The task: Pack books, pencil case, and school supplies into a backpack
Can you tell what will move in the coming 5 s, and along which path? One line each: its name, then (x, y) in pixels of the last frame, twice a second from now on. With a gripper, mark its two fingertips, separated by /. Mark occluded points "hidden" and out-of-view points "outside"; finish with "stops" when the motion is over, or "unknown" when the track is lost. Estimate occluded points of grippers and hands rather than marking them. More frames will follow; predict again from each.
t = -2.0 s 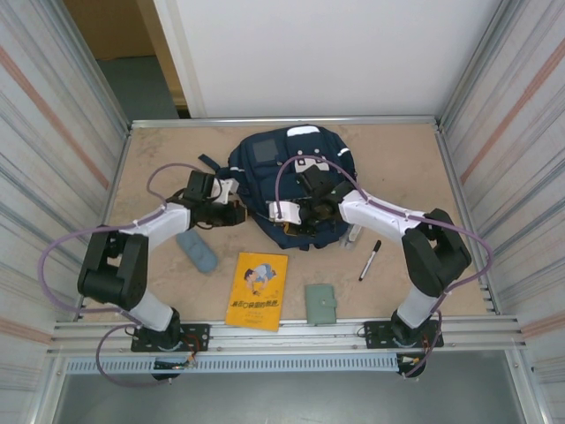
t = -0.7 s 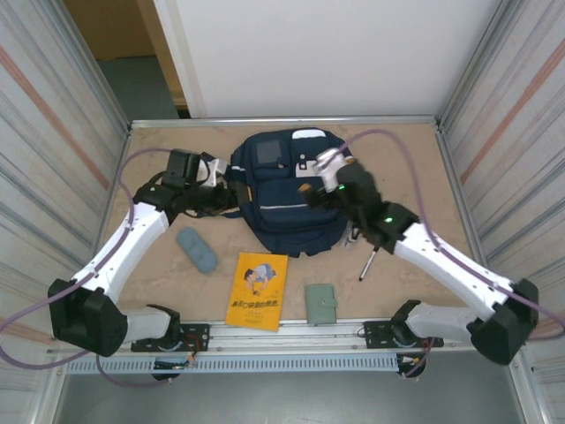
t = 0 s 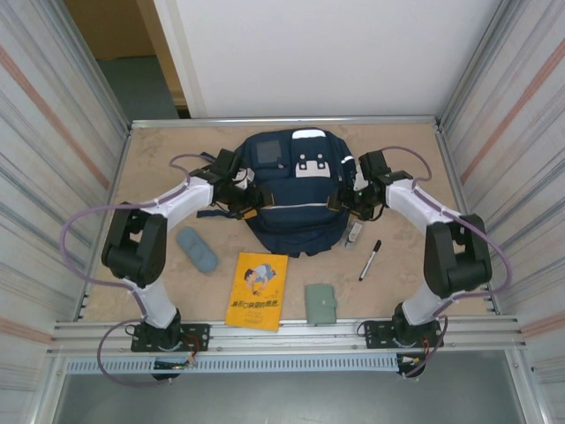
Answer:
navy blue backpack: (294, 191) (295, 189) (295, 189) (293, 189) (289, 178) (288, 185) (283, 182) (281, 178) (283, 175) (285, 172) (285, 170)
robot's left gripper: (255, 211)/(270, 204) (260, 207)/(275, 199) (258, 207)/(274, 200) (262, 206)/(276, 199) (254, 175)/(267, 166) (253, 167)/(265, 158) (252, 143)/(265, 136) (247, 142)/(261, 136) (249, 171)/(262, 165) (233, 201)/(250, 194) (226, 279)/(246, 273)
robot's right gripper: (331, 204)/(347, 211) (323, 200)/(340, 207) (327, 191)/(342, 197) (317, 197)/(332, 202) (316, 164)/(328, 172) (315, 160)/(327, 169) (313, 150)/(325, 158) (306, 151)/(319, 159) (306, 164)/(319, 172) (313, 187)/(331, 193) (281, 270)/(294, 269)

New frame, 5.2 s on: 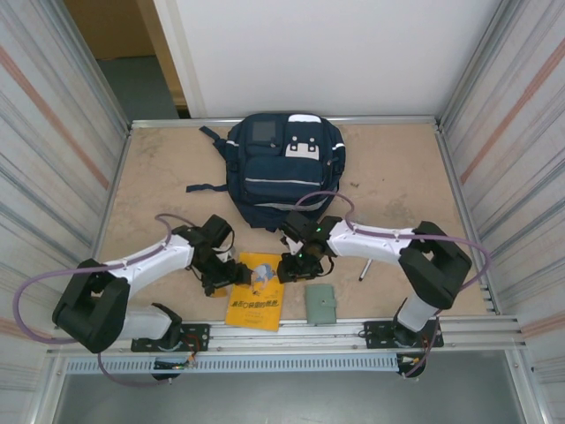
yellow book: (258, 291) (258, 291) (257, 287) (252, 266) (256, 217) (267, 185) (269, 185) (273, 184) (304, 183) (343, 183) (372, 183)
robot's left gripper: (226, 291)/(246, 285) (231, 296)/(250, 289) (245, 288)/(255, 282) (240, 279)/(243, 277) (245, 207)/(247, 205) (259, 181)/(260, 178) (261, 187)/(261, 184) (261, 193)/(262, 183) (232, 187)/(250, 176) (241, 184)/(257, 178) (246, 187)/(261, 179)
robot's right gripper: (282, 279)/(292, 278) (280, 283)/(288, 282) (275, 280)/(281, 279) (269, 273)/(283, 270) (285, 229)/(309, 238) (293, 209)/(304, 231) (286, 192)/(288, 210) (289, 199)/(289, 199) (326, 193)/(327, 194) (374, 193)/(375, 195) (378, 198)/(379, 199)

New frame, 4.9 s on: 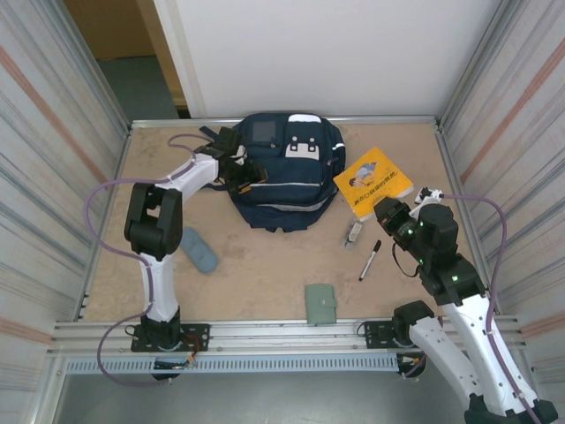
navy blue backpack: (285, 170) (289, 169) (292, 166) (293, 164) (296, 167) (304, 178) (308, 185) (305, 185) (303, 184) stops
yellow book: (373, 183) (367, 183) (358, 187) (337, 205) (325, 206) (325, 192) (320, 185) (305, 183) (301, 180) stops
robot's left gripper: (249, 186)/(262, 179) (242, 190)/(258, 183) (264, 178)/(264, 177) (266, 151)/(266, 151) (276, 139)/(276, 139) (283, 144)/(284, 144) (292, 156)/(292, 156) (290, 154)/(290, 154) (285, 153)/(285, 153) (279, 152)/(279, 152) (277, 154)/(277, 154)
robot's right gripper: (379, 198)/(380, 199) (374, 198)/(375, 199) (369, 196)/(369, 197) (360, 214)/(361, 216) (333, 214)/(333, 215) (346, 189)/(347, 190) (327, 192)/(327, 193) (308, 192)/(308, 193) (305, 192)/(305, 193) (306, 199)/(306, 201) (306, 190)/(306, 191)

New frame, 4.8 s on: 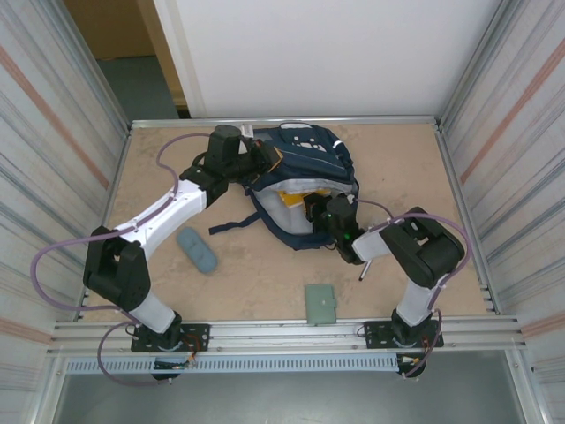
navy blue backpack: (301, 184) (296, 183) (290, 182) (285, 179) (283, 178) (283, 178) (285, 178) (283, 167) (285, 162) (284, 162) (279, 167)
yellow book: (301, 181) hidden (288, 173) hidden hidden hidden hidden hidden hidden hidden hidden
robot's left gripper: (278, 154)/(278, 153) (273, 155)/(273, 155) (257, 162)/(257, 162) (254, 166)/(254, 166) (235, 194)/(247, 186) (215, 185)/(232, 176) (233, 197)/(242, 193) (266, 224)/(277, 219) (224, 192)/(235, 181) (232, 178)/(237, 174) (230, 194)/(230, 193)
robot's right gripper: (305, 194)/(305, 195) (302, 178)/(302, 182) (293, 182)/(296, 192) (303, 192)/(312, 199) (319, 213)/(335, 215) (301, 231)/(316, 229) (294, 228)/(308, 227) (316, 202)/(330, 202) (315, 188)/(331, 187) (301, 222)/(318, 219) (288, 224)/(302, 224)

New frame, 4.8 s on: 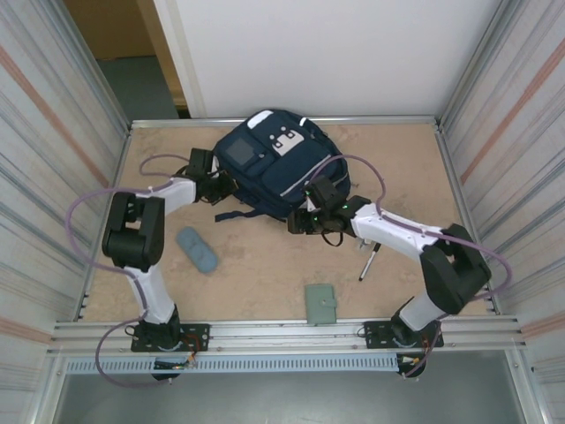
navy blue backpack: (282, 163) (275, 171) (273, 177) (277, 179) (277, 178) (278, 178) (278, 178) (279, 178) (275, 182) (272, 186) (271, 187)
robot's left gripper: (232, 186)/(232, 186) (240, 203)/(240, 202) (240, 208)/(241, 208) (243, 208)/(243, 208) (244, 203)/(244, 203) (245, 205)/(245, 205) (232, 208)/(232, 208) (222, 198)/(226, 193) (227, 225)/(235, 217) (238, 228)/(248, 219) (249, 235)/(256, 228)
robot's right gripper: (291, 223)/(306, 222) (300, 203)/(310, 203) (268, 233)/(282, 226) (251, 217)/(267, 215) (261, 207)/(261, 207) (267, 217)/(267, 217) (315, 224)/(315, 224) (288, 234)/(288, 234) (267, 241)/(267, 240) (258, 246)/(259, 245) (258, 249)/(259, 249)

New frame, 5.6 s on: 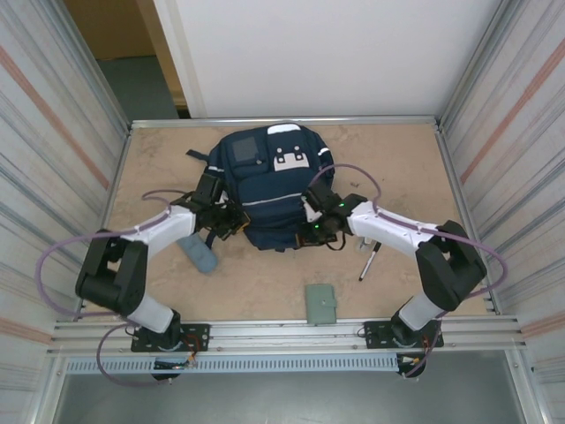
robot's left gripper: (244, 222)/(245, 221) (215, 209)/(225, 198) (226, 239)/(242, 226) (234, 239)/(242, 233) (232, 230)/(232, 229) (235, 227)/(235, 226) (235, 232)/(235, 232) (233, 231)/(233, 231) (237, 226)/(237, 225) (231, 222)/(232, 221) (235, 229)/(235, 229)
robot's right gripper: (302, 239)/(302, 239) (293, 237)/(293, 237) (262, 246)/(263, 246) (252, 256)/(252, 255) (271, 242)/(271, 242) (286, 233)/(286, 233) (266, 251)/(266, 251) (272, 248)/(273, 248) (294, 242)/(294, 242) (325, 224)/(325, 224) (332, 225)/(333, 225)

